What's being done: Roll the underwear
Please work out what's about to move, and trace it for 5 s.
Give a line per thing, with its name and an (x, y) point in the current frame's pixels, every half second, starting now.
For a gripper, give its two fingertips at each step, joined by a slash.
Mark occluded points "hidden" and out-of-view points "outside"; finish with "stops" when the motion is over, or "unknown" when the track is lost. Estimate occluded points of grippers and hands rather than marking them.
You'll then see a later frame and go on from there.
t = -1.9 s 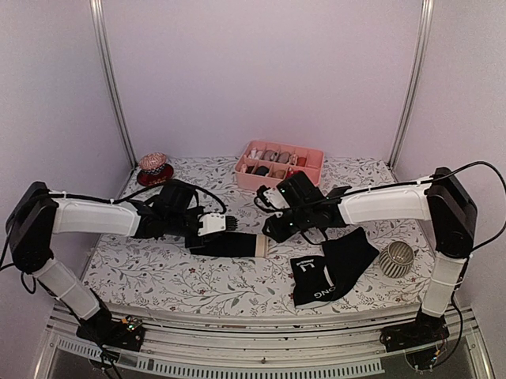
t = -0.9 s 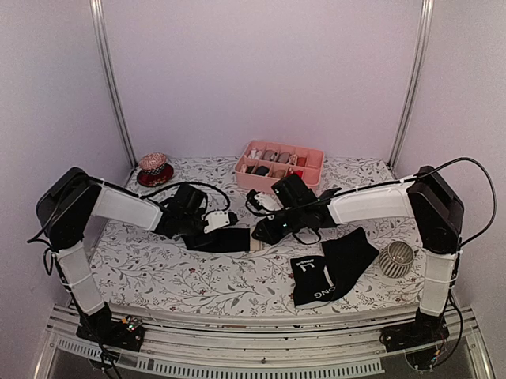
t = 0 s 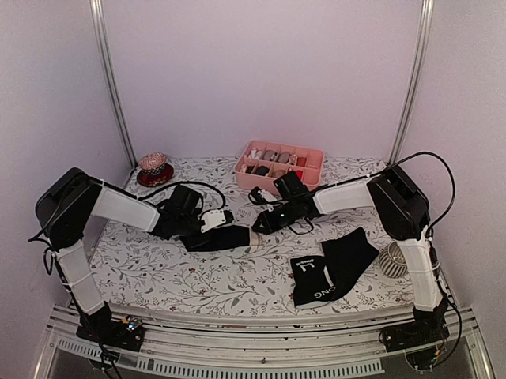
black underwear with beige waistband: (221, 238) (221, 238) (221, 238) (219, 236) (218, 238) (218, 238) (218, 239) (230, 245) (240, 252) (237, 252) (232, 250)
robot's left gripper: (210, 227)/(212, 234) (207, 220)/(210, 231) (198, 219)/(201, 228) (194, 221)/(197, 232) (180, 194)/(192, 219) (187, 213)/(193, 233) (184, 229)/(189, 246) (203, 240)/(205, 260) (231, 235)/(232, 265) (222, 225)/(230, 252) (212, 219)/(223, 246)
robot's right gripper: (253, 230)/(256, 229) (250, 209)/(255, 206) (242, 227)/(246, 225) (242, 228)/(247, 226) (248, 205)/(265, 196) (279, 241)/(302, 227) (283, 237)/(306, 222) (284, 236)/(308, 222) (287, 245)/(311, 229) (269, 229)/(292, 214) (249, 217)/(271, 202)

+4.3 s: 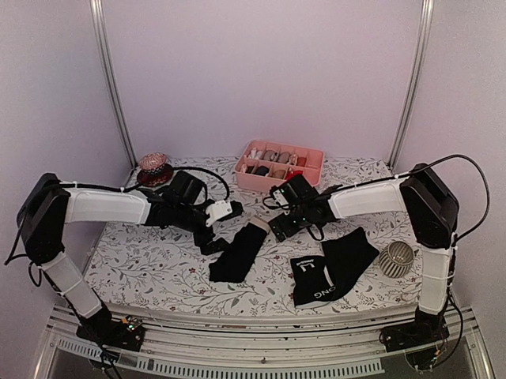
black underwear with beige waistband: (240, 252) (233, 251) (228, 247) (227, 246) (227, 246) (227, 246) (227, 246) (228, 244) stops
robot's left gripper: (224, 220)/(231, 248) (215, 220)/(225, 247) (208, 219)/(218, 243) (198, 206)/(204, 240) (208, 251)/(198, 281) (214, 260)/(205, 284) (216, 262)/(212, 275) (219, 265)/(218, 268) (221, 261)/(221, 263) (222, 263)/(221, 265) (221, 262)/(218, 269)
robot's right gripper: (274, 230)/(298, 216) (253, 220)/(276, 206) (258, 219)/(280, 203) (255, 252)/(272, 222) (261, 255)/(277, 224) (260, 255)/(276, 224) (259, 257)/(275, 225) (260, 283)/(267, 246) (238, 286)/(241, 259) (228, 277)/(231, 256) (230, 269)/(230, 267)

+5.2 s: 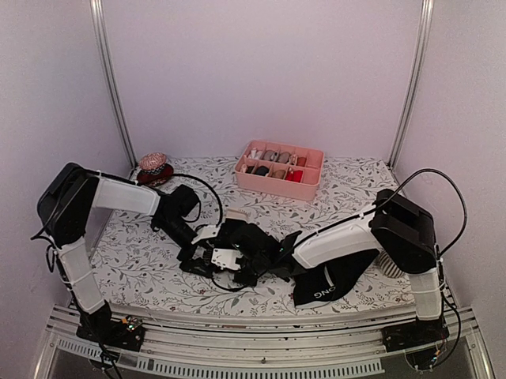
robot's left gripper: (219, 254)/(211, 276) (203, 248)/(200, 271) (217, 267)/(212, 286) (232, 269)/(226, 284) (229, 262)/(225, 277) (228, 260)/(225, 272) (226, 261)/(225, 269) (226, 263)/(226, 266) (223, 261)/(222, 263) (226, 262)/(225, 264) (227, 258)/(227, 260)
robot's right gripper: (228, 270)/(229, 268) (231, 272)/(231, 271) (234, 270)/(234, 269) (234, 269)/(235, 269) (234, 270)/(235, 269) (235, 269)/(236, 268) (235, 269)/(236, 268) (238, 273)/(242, 265) (257, 282)/(265, 261) (246, 293)/(248, 274) (235, 272)/(235, 260)

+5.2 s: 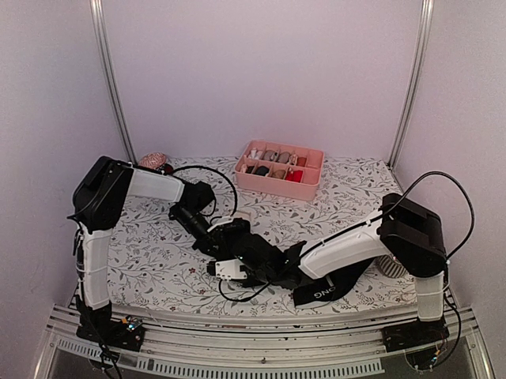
black underwear with beige waistband: (235, 238) (235, 238) (236, 240) (237, 245) (238, 249) (238, 252) (238, 252) (239, 252) (241, 253) stops
robot's left gripper: (227, 259)/(226, 260) (227, 259)/(226, 261) (224, 250)/(219, 265) (206, 228)/(203, 258) (216, 250)/(212, 278) (223, 255)/(220, 277) (225, 257)/(222, 273) (224, 267)/(224, 269) (229, 270)/(229, 272) stops
robot's right gripper: (238, 267)/(238, 254) (237, 263)/(237, 257) (237, 262)/(237, 259) (238, 265)/(239, 262) (236, 268)/(237, 267) (237, 271)/(237, 270) (237, 271)/(237, 270) (238, 271)/(238, 270) (249, 269)/(254, 256) (268, 299)/(272, 274) (245, 288)/(247, 268)

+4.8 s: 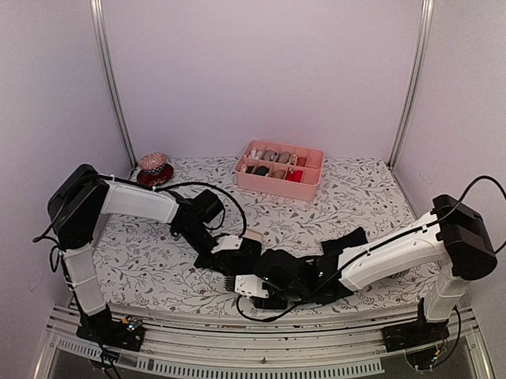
robot's left gripper: (231, 272)/(231, 274) (232, 273)/(231, 274) (232, 273)/(232, 275) (225, 256)/(219, 280) (217, 253)/(212, 278) (226, 260)/(222, 281) (231, 263)/(227, 282) (232, 268)/(229, 279) (233, 271)/(232, 275) (233, 270)/(232, 273) (234, 266)/(233, 268)
robot's right gripper: (253, 296)/(255, 275) (241, 285)/(242, 267) (244, 277)/(244, 269) (239, 279)/(239, 276) (242, 277)/(243, 274) (242, 276)/(243, 274) (240, 279)/(241, 277) (241, 279)/(241, 277) (242, 280)/(245, 272) (262, 283)/(267, 259) (260, 296)/(264, 268)

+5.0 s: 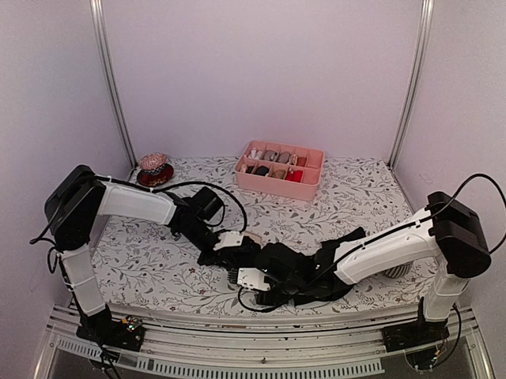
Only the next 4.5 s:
black underwear with beige waistband: (244, 252) (242, 249) (241, 252) (240, 259) (238, 266) (238, 270) (238, 274) (240, 273) (246, 271) (245, 267)
robot's left gripper: (234, 265)/(234, 268) (233, 265)/(233, 267) (232, 262)/(230, 268) (217, 240)/(213, 266) (214, 256)/(208, 280) (226, 266)/(220, 287) (227, 271)/(223, 286) (227, 278)/(226, 281) (233, 278)/(233, 280) (233, 278)/(232, 280)
robot's right gripper: (256, 294)/(260, 268) (245, 276)/(247, 254) (244, 269)/(244, 264) (238, 277)/(238, 273) (236, 278)/(238, 274) (238, 284)/(239, 281) (237, 284)/(238, 282) (238, 285)/(241, 279) (258, 278)/(267, 258) (266, 294)/(271, 266)

